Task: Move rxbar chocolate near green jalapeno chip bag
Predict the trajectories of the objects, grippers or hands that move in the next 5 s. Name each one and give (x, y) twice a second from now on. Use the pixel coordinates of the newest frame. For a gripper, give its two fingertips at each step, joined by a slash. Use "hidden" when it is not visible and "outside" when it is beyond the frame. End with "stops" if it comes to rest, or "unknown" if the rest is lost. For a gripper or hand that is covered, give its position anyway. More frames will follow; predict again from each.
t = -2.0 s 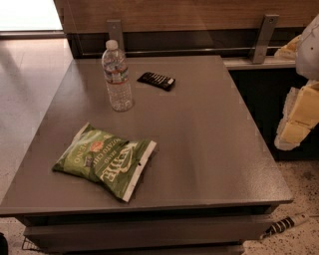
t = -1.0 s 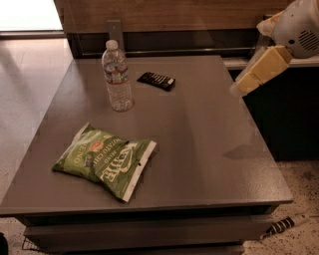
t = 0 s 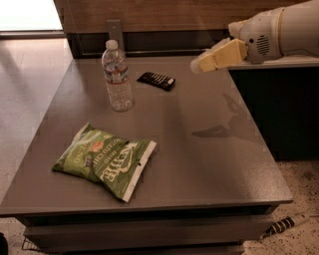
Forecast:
robot gripper: (193, 67)/(230, 27) (183, 67)/(219, 31) (177, 69)/(212, 37) (173, 74)/(206, 45) (167, 79)/(196, 52) (160, 84)/(188, 57) (152, 89)/(179, 62) (148, 88)/(173, 65) (151, 83)/(166, 68) (155, 78)/(162, 69) (155, 78)/(162, 69)

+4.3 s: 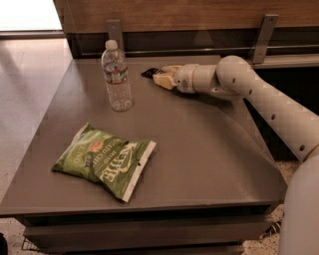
black rxbar chocolate bar: (159, 76) (159, 76) (159, 76) (166, 74) (185, 67) (204, 61) (216, 61) (209, 71) (193, 84) (177, 108) (176, 127)
robot gripper: (155, 78)/(162, 69) (155, 78)/(162, 69) (155, 78)/(162, 69) (161, 76)/(169, 67) (180, 69)/(189, 60) (199, 62)/(208, 54) (212, 63)/(221, 53) (206, 74)/(215, 61) (190, 87)/(199, 72) (172, 112)/(182, 95) (169, 132)/(181, 115)

